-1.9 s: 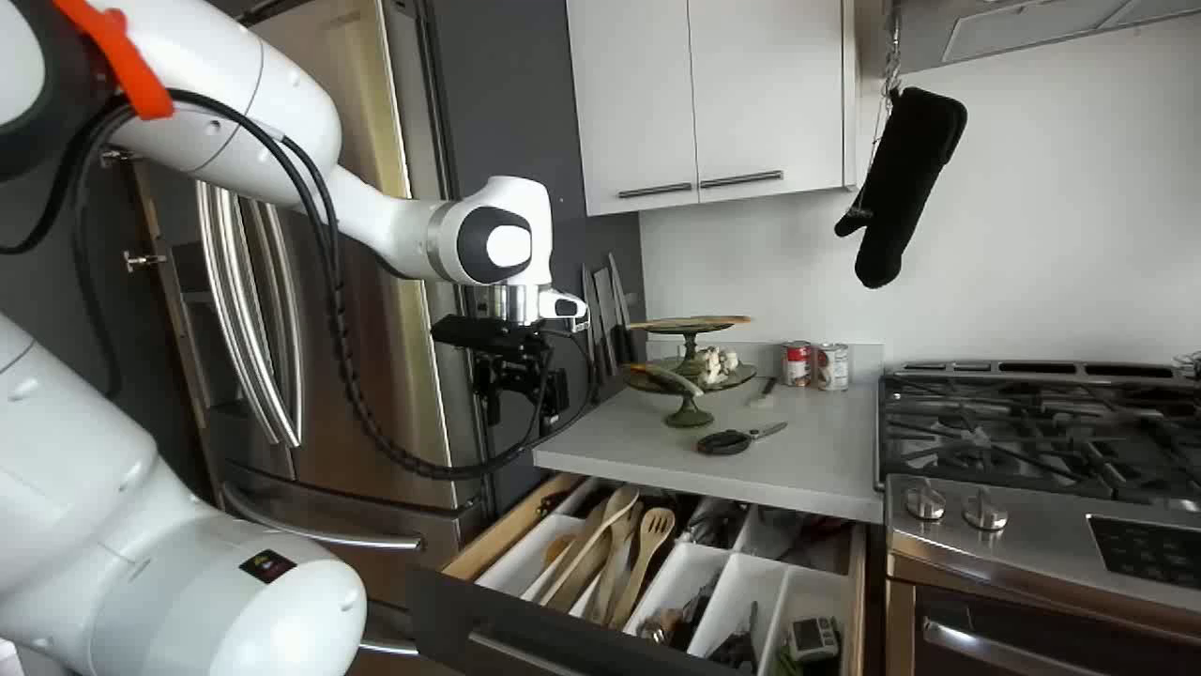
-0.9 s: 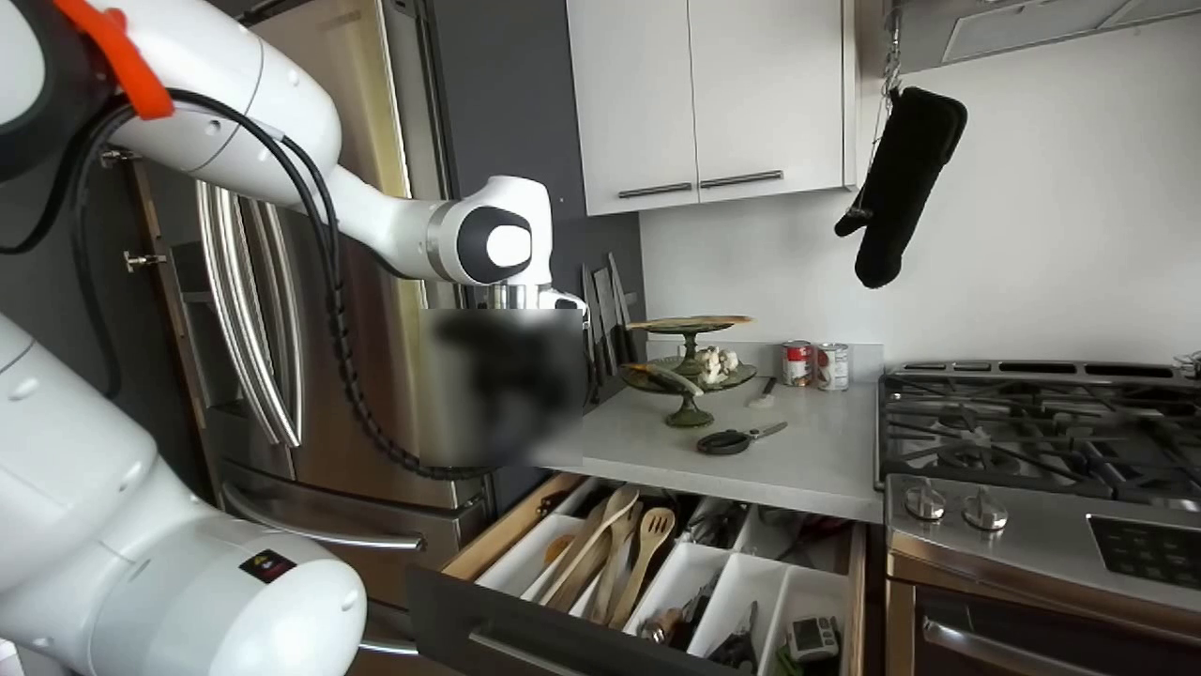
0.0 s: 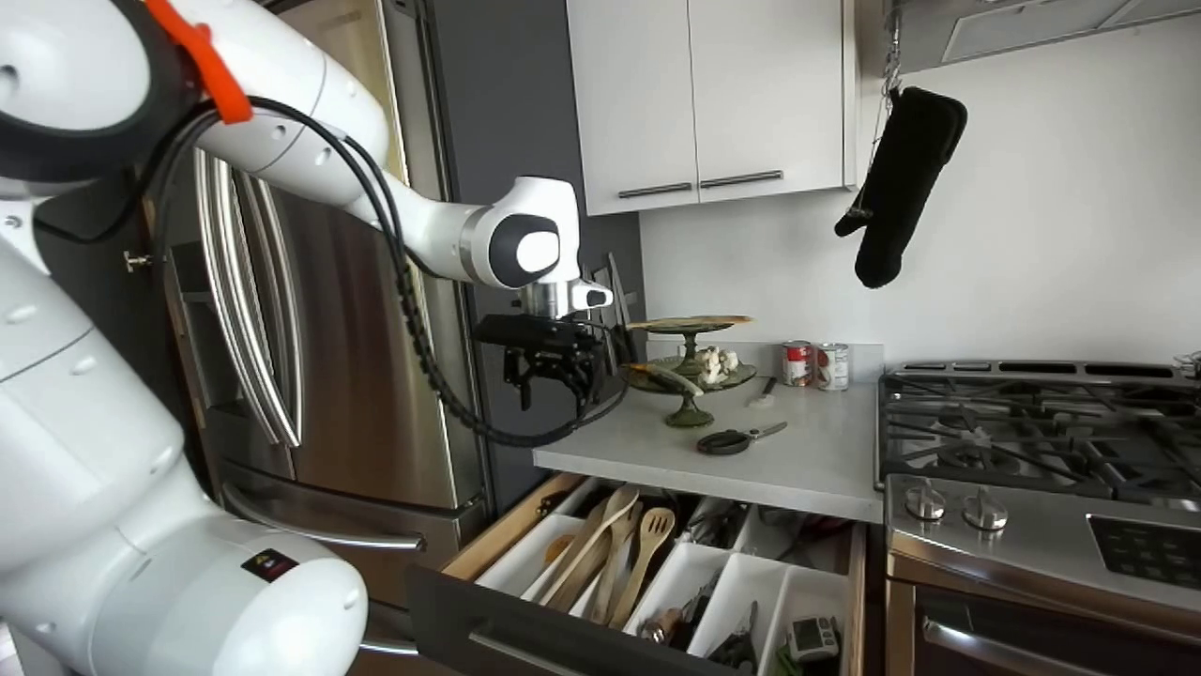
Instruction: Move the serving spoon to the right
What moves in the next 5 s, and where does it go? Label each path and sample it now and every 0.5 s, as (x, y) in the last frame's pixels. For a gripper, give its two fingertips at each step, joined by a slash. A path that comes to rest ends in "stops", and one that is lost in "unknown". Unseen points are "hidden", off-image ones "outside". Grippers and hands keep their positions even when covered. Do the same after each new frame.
gripper: (581, 419)/(530, 410) (624, 399)/(573, 401) (655, 394)/(607, 399) (661, 389)/(614, 395) (691, 380)/(646, 389) (702, 377)/(660, 387) (710, 384)/(669, 392) (705, 391)/(682, 394) (697, 388)/(687, 389) (695, 385)/(685, 386) (695, 377)/(685, 377)

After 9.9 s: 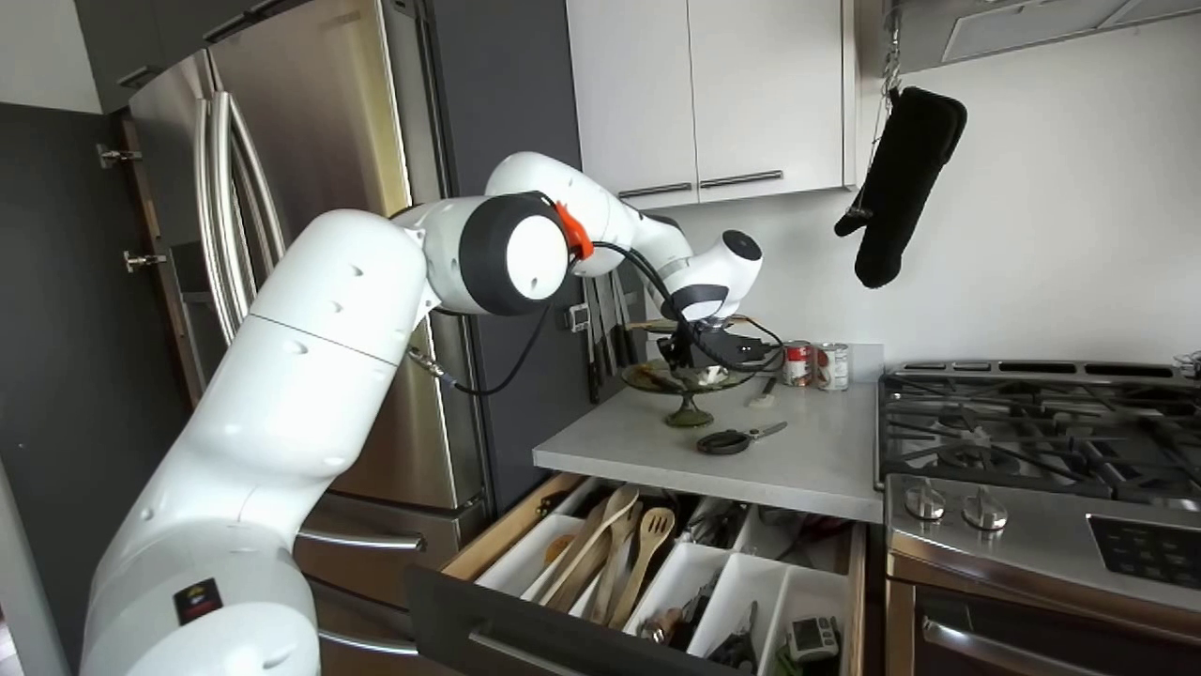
orange-headed serving spoon with pale handle: (670, 377) (667, 378) (665, 379) (662, 384) (654, 401) (642, 400) (641, 410) (635, 438) stops
gripper: (681, 369)/(674, 370) (677, 361)/(670, 361) (678, 358)/(671, 358) (676, 353)/(669, 351) (675, 348)/(668, 346) (675, 354)/(668, 352) (673, 361)/(666, 360) (673, 366)/(662, 364) (689, 377)/(651, 371) (681, 385)/(635, 379) (682, 390)/(636, 385)

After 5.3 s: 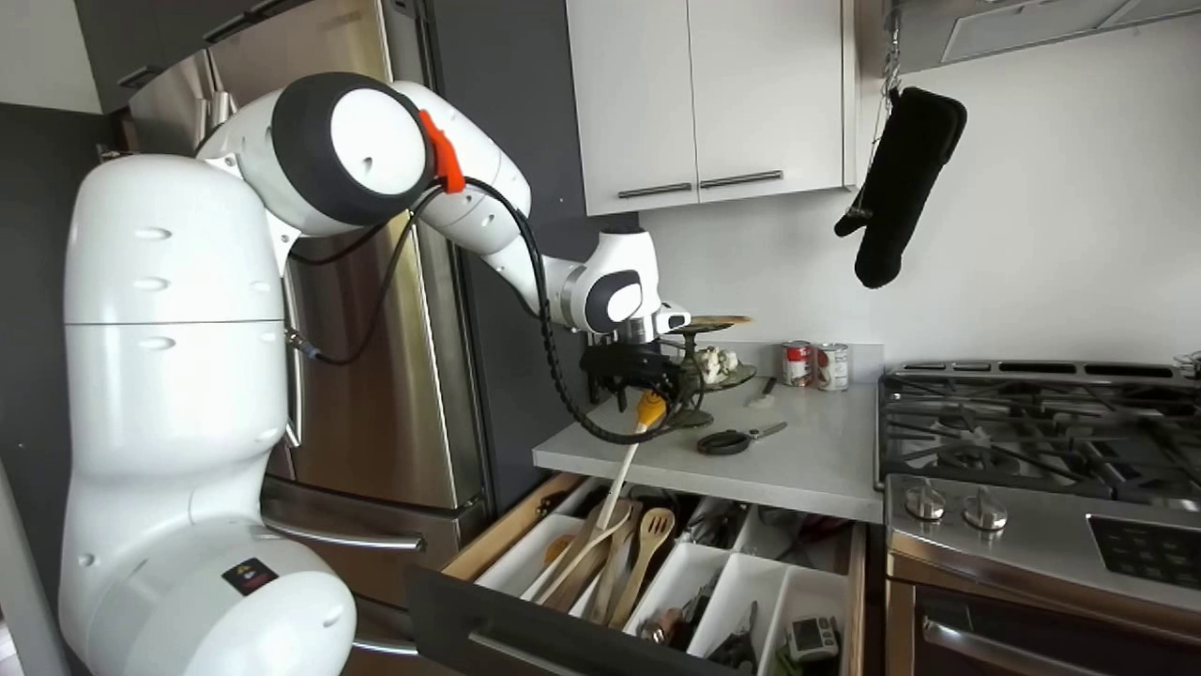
orange-headed serving spoon with pale handle: (634, 439) (634, 439) (634, 439) (634, 439) (634, 439) (654, 432) (677, 424) (700, 416) (740, 407) (789, 416) (816, 432)
gripper: (671, 417)/(627, 411) (642, 442)/(602, 433) (638, 454)/(604, 447) (637, 455)/(614, 450) (637, 460)/(623, 457) (633, 456)/(626, 454) (657, 425)/(649, 426) (707, 416)/(698, 418) (736, 413)/(727, 415) (799, 423)/(790, 426) (836, 436)/(828, 440)

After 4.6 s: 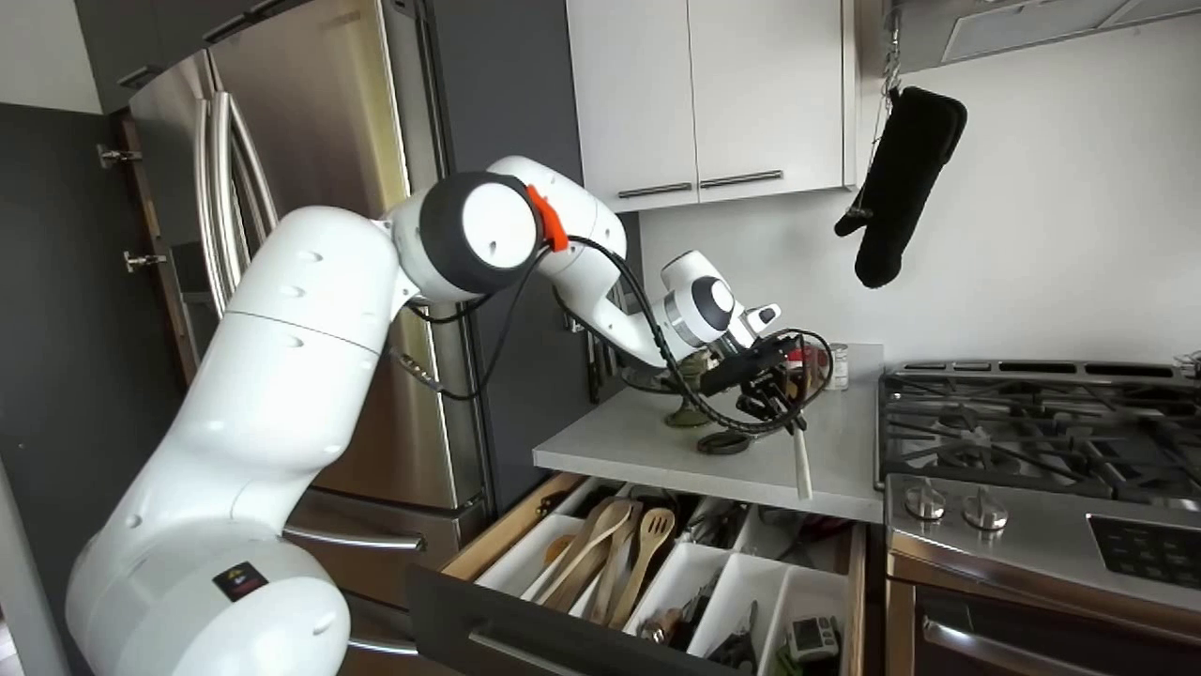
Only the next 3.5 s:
orange-headed serving spoon with pale handle: (799, 419) (821, 435) (842, 452) stops
gripper: (805, 427)/(797, 431) (841, 439)/(833, 443) (859, 446)/(841, 454) (863, 435)/(825, 449) (861, 384)/(812, 394) (814, 336)/(764, 343) (747, 330)/(697, 334) (700, 345)/(648, 344)

